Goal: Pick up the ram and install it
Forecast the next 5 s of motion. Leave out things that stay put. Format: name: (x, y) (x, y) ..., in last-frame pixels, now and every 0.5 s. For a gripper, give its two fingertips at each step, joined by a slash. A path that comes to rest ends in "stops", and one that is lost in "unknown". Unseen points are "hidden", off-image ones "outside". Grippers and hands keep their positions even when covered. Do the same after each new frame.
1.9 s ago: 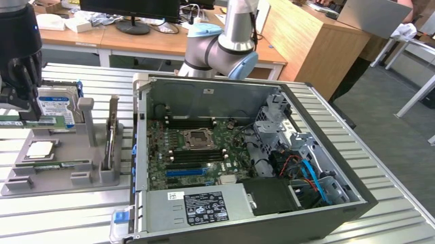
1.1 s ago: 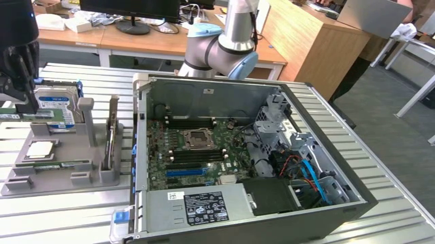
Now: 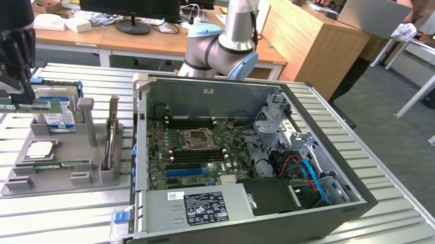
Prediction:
green RAM stick: (12, 105) (11, 104) (10, 102) (9, 101) (8, 100) (12, 100) (18, 100) (23, 100) (29, 100) (35, 100) (41, 100)
gripper: (26, 102)/(26, 102) (25, 98)/(24, 98) (24, 97)/(24, 97) (24, 97)/(24, 97) (25, 96)/(24, 97) (28, 96)/(28, 96) (35, 96)/(35, 96) (40, 96)/(40, 97) (48, 96)/(47, 97) (53, 96)/(53, 97) (59, 97)/(59, 97)

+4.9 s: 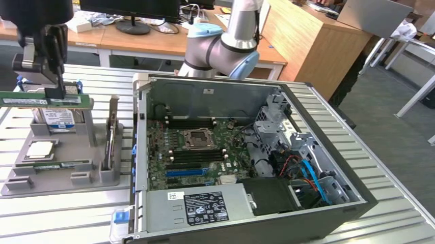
green RAM stick: (40, 100) (47, 100) (54, 100) (61, 101) (68, 101) (75, 101) (83, 101) (90, 102) (96, 102) (103, 102) (112, 102)
gripper: (58, 97)/(58, 97) (65, 97)/(64, 97) (72, 97)/(72, 98) (79, 97)/(79, 98) (86, 97)/(86, 98) (93, 98)/(93, 98) (101, 98)/(101, 98) (107, 98)/(107, 99) (113, 98)/(113, 99) (120, 99)/(120, 99) (128, 99)/(128, 99)

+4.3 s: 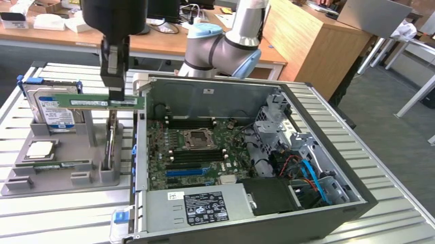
green RAM stick: (100, 102) (108, 102) (117, 102) (126, 103) (134, 103) (143, 103) (152, 103) (162, 104) (172, 104) (182, 104) (192, 104)
gripper: (117, 98)/(117, 99) (125, 99)/(125, 99) (133, 99)/(133, 99) (141, 99)/(141, 100) (150, 99)/(150, 100) (157, 100)/(158, 100) (166, 100)/(166, 100) (177, 100)/(177, 101) (187, 101)/(187, 101) (196, 101)/(196, 101) (205, 101)/(205, 102)

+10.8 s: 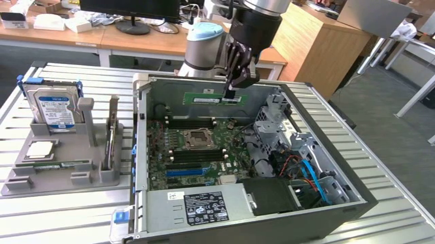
green RAM stick: (215, 99) (215, 99) (216, 99) (216, 100) (216, 102) (215, 104) (215, 106) (214, 108) (214, 110) stops
gripper: (226, 97)/(226, 97) (229, 97)/(229, 97) (228, 97)/(228, 97) (228, 97)/(228, 98) (228, 99)/(228, 99) (227, 101)/(227, 101) (226, 103)/(226, 104) (226, 105)/(226, 106) (225, 107)/(225, 108) (225, 109)/(225, 109) (224, 111)/(224, 111)

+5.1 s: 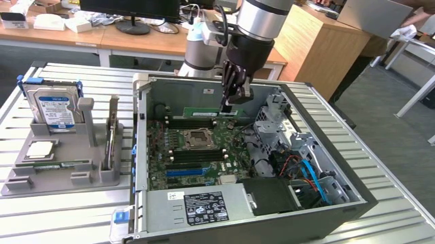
green RAM stick: (213, 113) (212, 115) (212, 117) (211, 119) (211, 120) (210, 121) (210, 123) (210, 125) (209, 126) stops
gripper: (224, 111)/(224, 111) (223, 113)/(224, 113) (223, 114)/(223, 115) (222, 116)/(223, 116) (222, 118)/(222, 118) (222, 119)/(222, 119) (221, 121)/(221, 121) (221, 122)/(221, 123) (220, 124)/(220, 124) stops

